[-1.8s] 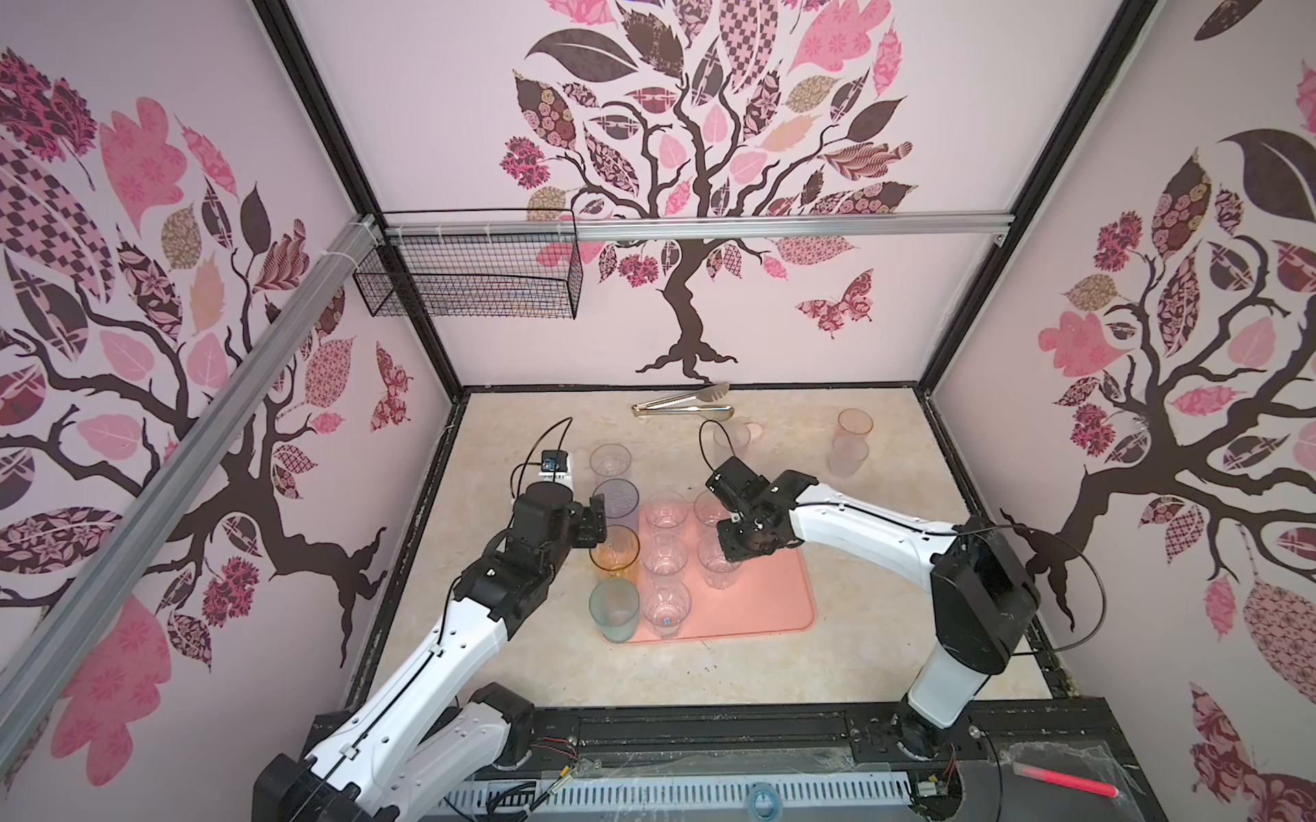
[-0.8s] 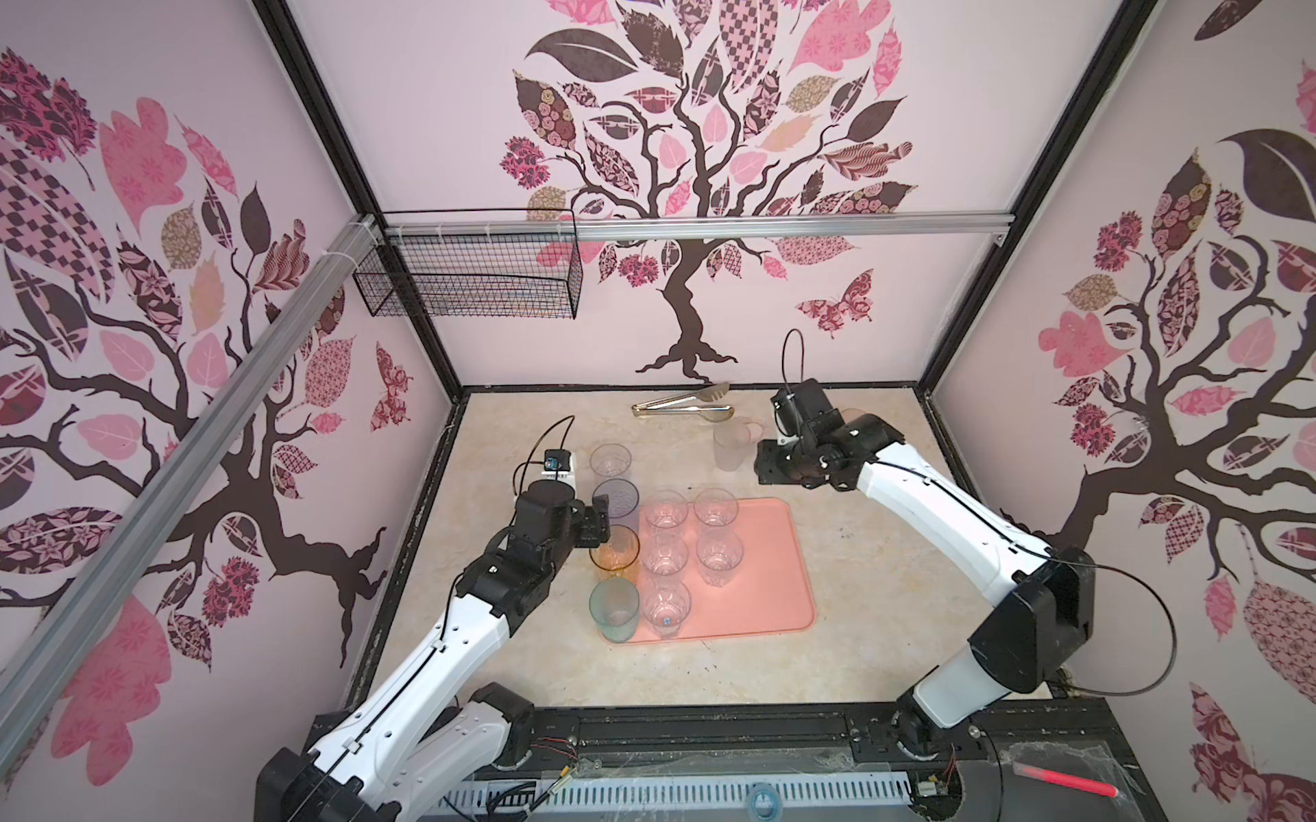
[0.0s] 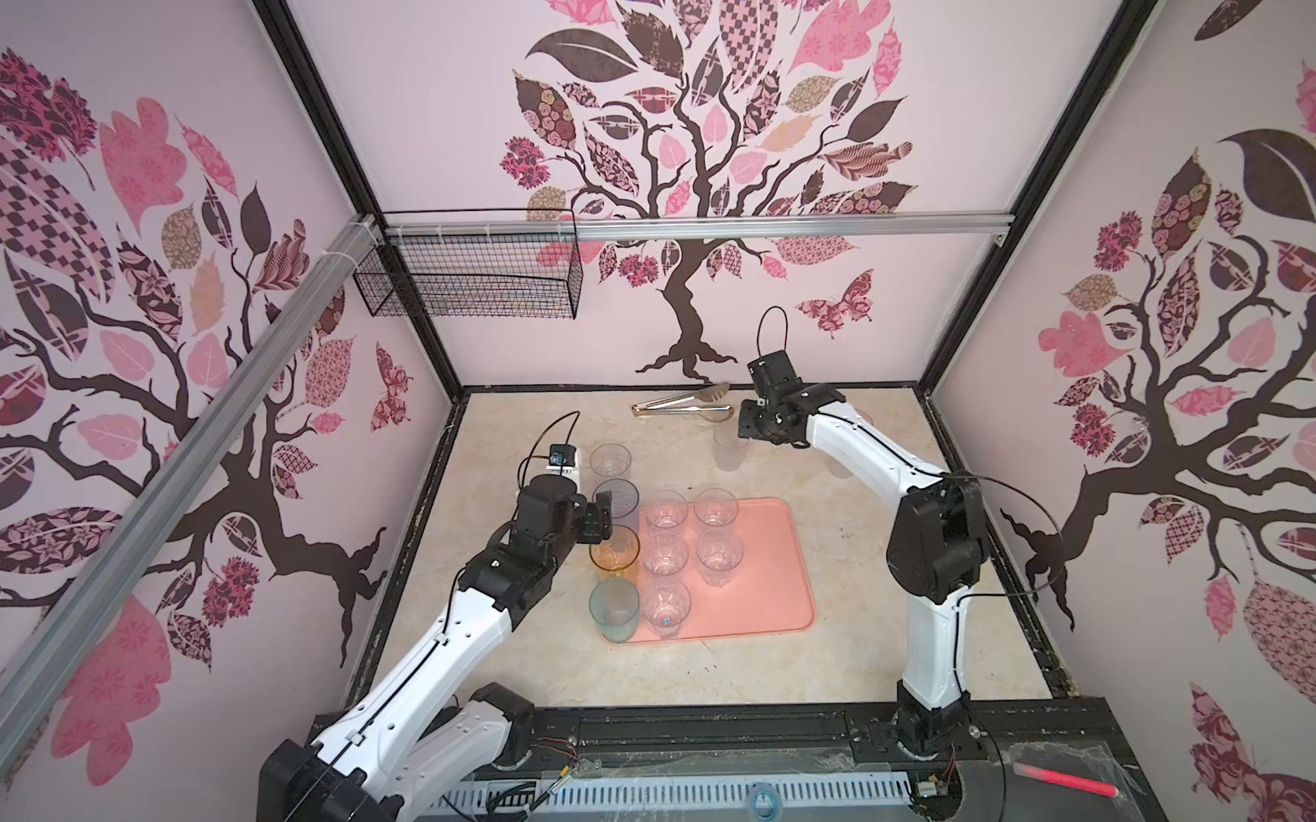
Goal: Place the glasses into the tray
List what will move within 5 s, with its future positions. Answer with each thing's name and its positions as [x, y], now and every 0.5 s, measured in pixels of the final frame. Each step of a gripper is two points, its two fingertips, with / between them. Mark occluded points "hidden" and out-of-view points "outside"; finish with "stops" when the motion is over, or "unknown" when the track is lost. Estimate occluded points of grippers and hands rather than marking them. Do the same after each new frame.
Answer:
clear glass: [611, 464] [611, 464] [611, 464] [611, 464] [611, 464] [611, 463] [612, 456] [603, 430] [659, 434] [732, 547] [733, 592]
robot's left gripper: [569, 493]/[610, 495] [569, 494]/[610, 497] [556, 498]/[597, 497] [553, 447]/[587, 440] [578, 467]/[607, 462] [583, 462]/[604, 458] [591, 455]/[597, 454] [586, 441]/[588, 440] [612, 408]/[614, 408] [726, 542]/[728, 543] [714, 578]/[716, 579]
robot's right gripper: [741, 423]/[765, 427] [735, 428]/[758, 432] [730, 439]/[753, 442] [738, 434]/[766, 437] [745, 446]/[774, 449] [743, 450]/[772, 453] [743, 462]/[772, 466] [746, 459]/[776, 465] [755, 468]/[786, 474] [790, 473]/[821, 484] [793, 484]/[823, 496]

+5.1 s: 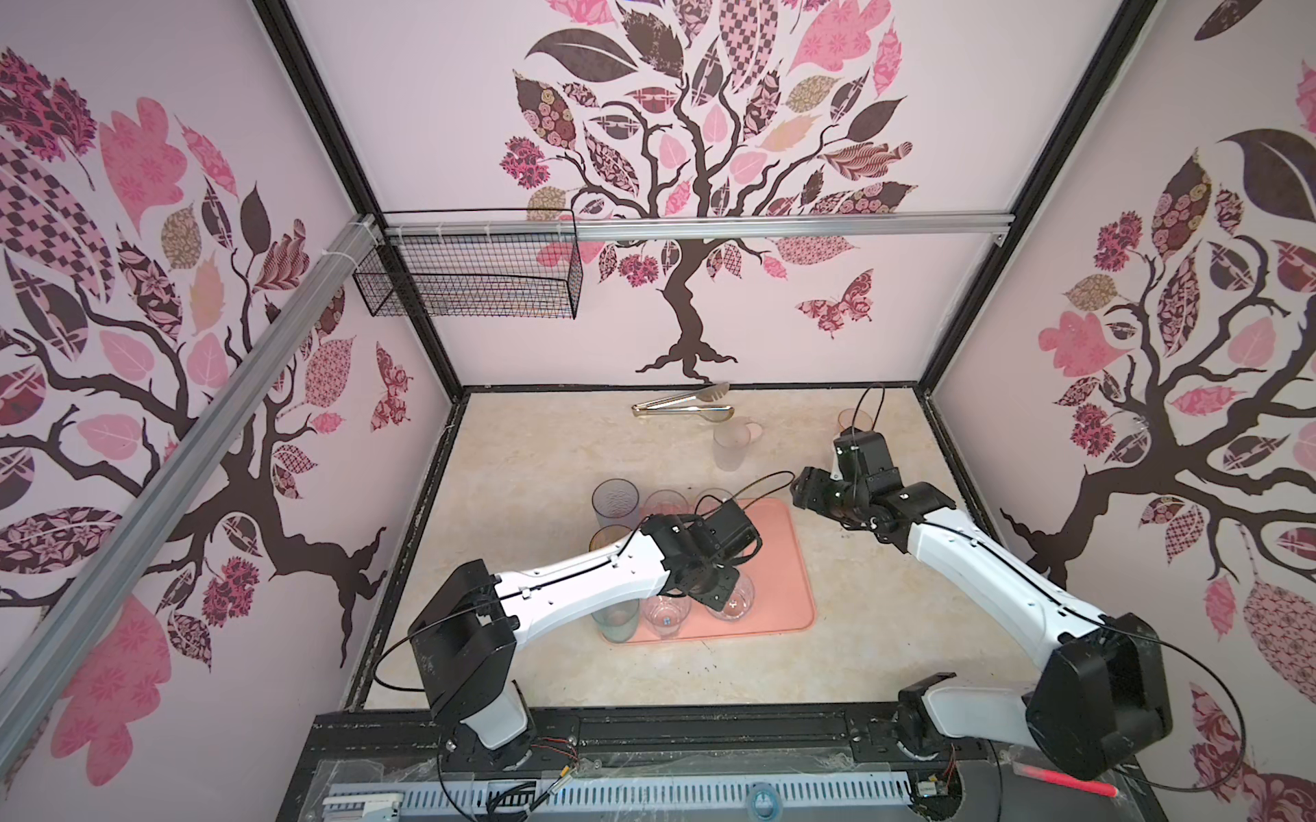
frosted glass: [730, 444] [730, 444] [730, 444] [730, 444] [730, 444] [730, 444] [730, 444] [731, 444] [741, 451] [776, 488] [769, 510]
robot's left gripper: [710, 583]/[712, 584] [705, 587]/[707, 588] [701, 590]/[708, 594] [703, 561]/[718, 570] [585, 475]/[615, 478] [535, 484]/[567, 480] [541, 496]/[573, 493] [548, 501]/[578, 497] stops
robot's right gripper: [792, 487]/[822, 498] [787, 489]/[817, 500] [784, 488]/[813, 500] [783, 488]/[812, 500] [774, 467]/[803, 479] [753, 431]/[782, 443] [740, 428]/[766, 438] [740, 439]/[750, 443] [749, 447]/[751, 448] [799, 478]/[801, 478] [781, 505]/[783, 505]

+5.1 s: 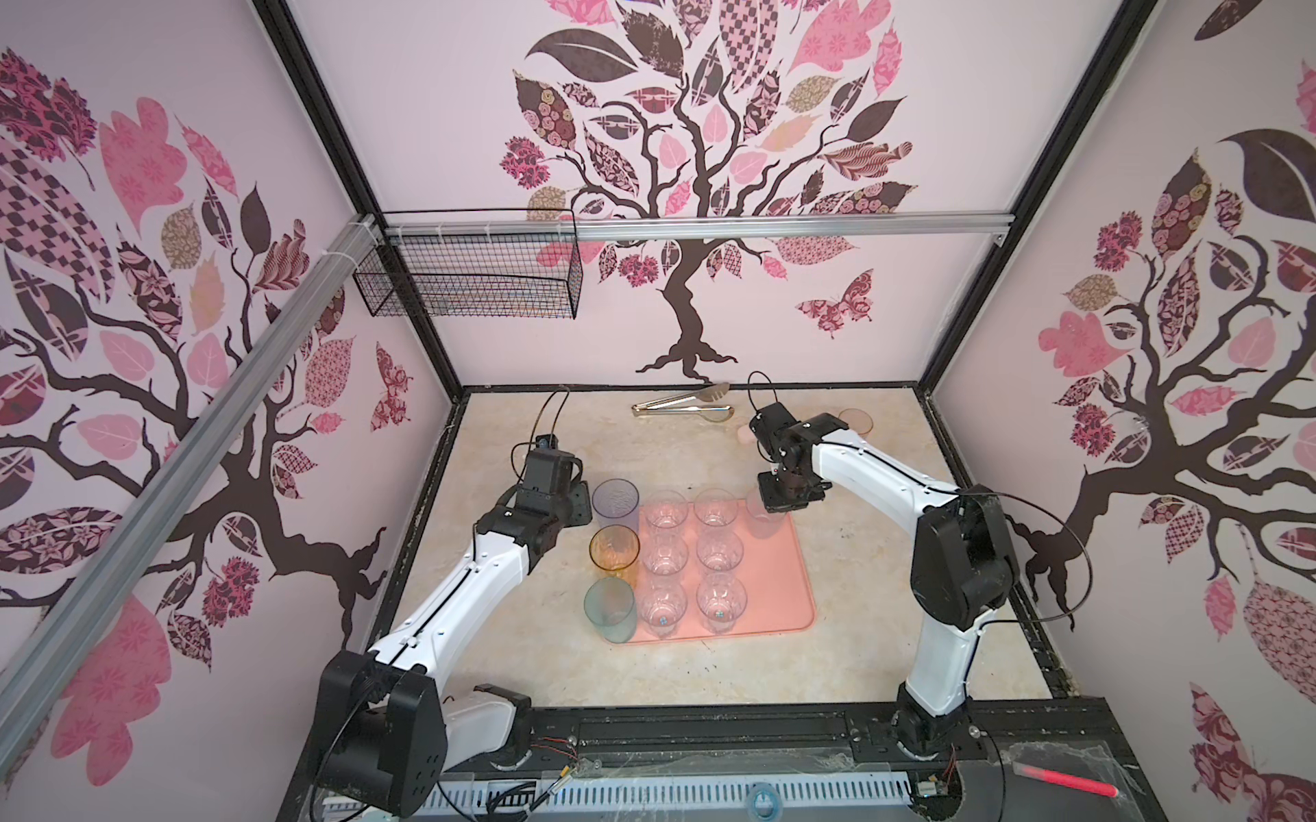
pink glass: [851, 429] [851, 429] [851, 429] hidden hidden [851, 429] [852, 425] [849, 413] [818, 442] [801, 497] [771, 555]
robot's left gripper: [552, 498]/[583, 494] [552, 498]/[583, 494] [549, 496]/[580, 492] [591, 465]/[626, 467] [649, 492]/[680, 503] [653, 498]/[683, 508] [650, 497]/[681, 508] [632, 488]/[664, 498] [553, 469]/[590, 470] [543, 501]/[578, 498] [545, 505]/[579, 502]
robot's right gripper: [781, 507]/[784, 506] [778, 508]/[783, 507] [773, 474]/[795, 471] [832, 403]/[857, 415] [876, 397]/[895, 413] [863, 418]/[879, 430] [866, 428]/[869, 430] [866, 400]/[868, 401] [822, 428]/[824, 429] [831, 522]/[833, 522] [789, 553]/[791, 553]

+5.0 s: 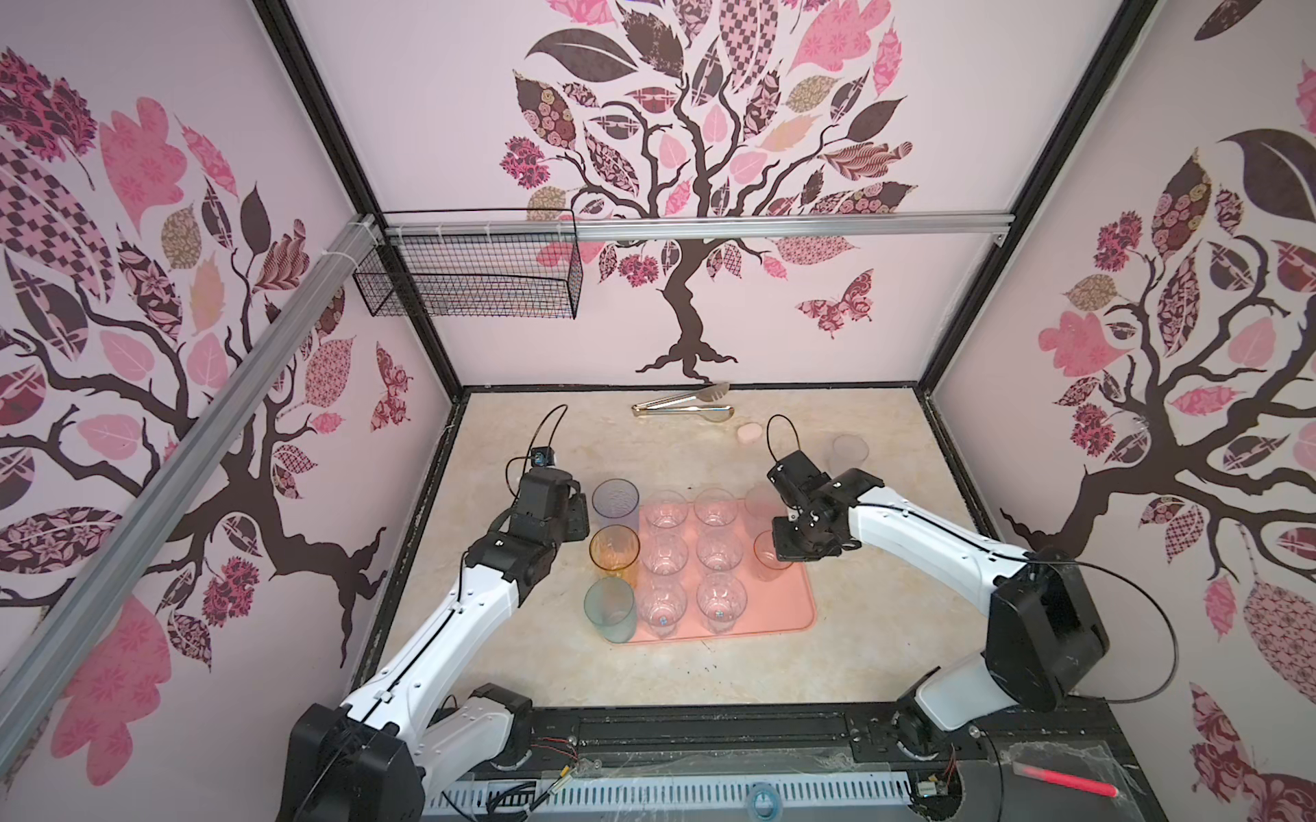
frosted glass: [845, 454] [845, 454] [845, 454] hidden [845, 455] [844, 458] [838, 464] [848, 459] [833, 473] [815, 515] [808, 560]
robot's right gripper: [789, 553]/[791, 553] [789, 555]/[791, 555] [777, 543]/[795, 542] [810, 433]/[836, 443] [851, 444]/[874, 459] [841, 455]/[861, 470] [845, 468]/[851, 472] [852, 463]/[855, 466] [831, 476]/[835, 477] [825, 519]/[830, 520] [824, 560]/[828, 560]

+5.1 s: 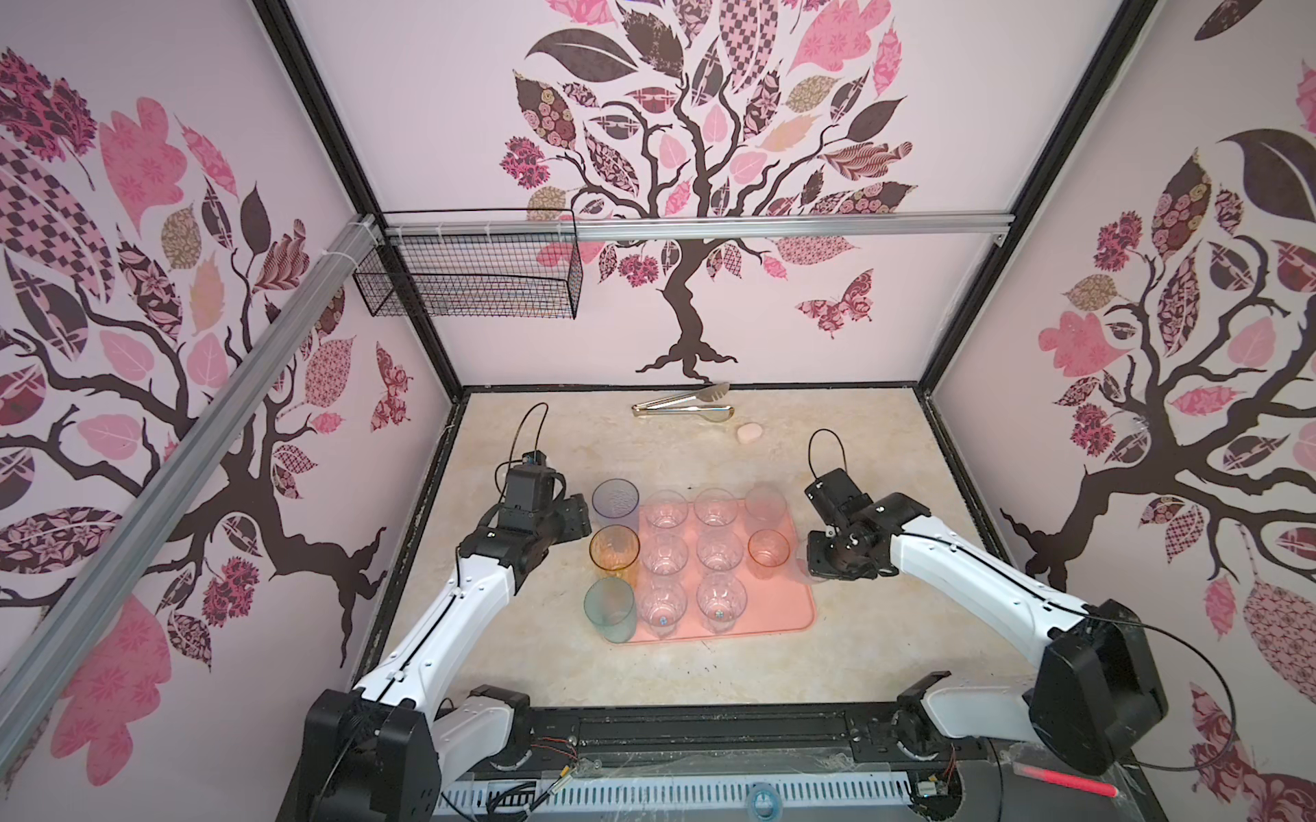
frosted glass: [806, 569] [792, 589] [783, 600] stops
robot's left gripper: [550, 516]/[586, 508] [550, 516]/[586, 508] [550, 516]/[586, 508] [549, 516]/[585, 508] [543, 515]/[579, 507] [489, 483]/[531, 472] [482, 512]/[520, 499] [495, 499]/[533, 491] [491, 494]/[539, 484] stops
robot's right gripper: [822, 568]/[827, 568] [810, 595]/[814, 595] [797, 604]/[802, 604] [788, 597]/[797, 596] [788, 529]/[805, 527] [864, 472]/[901, 480] [858, 490]/[896, 496] [848, 496]/[891, 501] stops

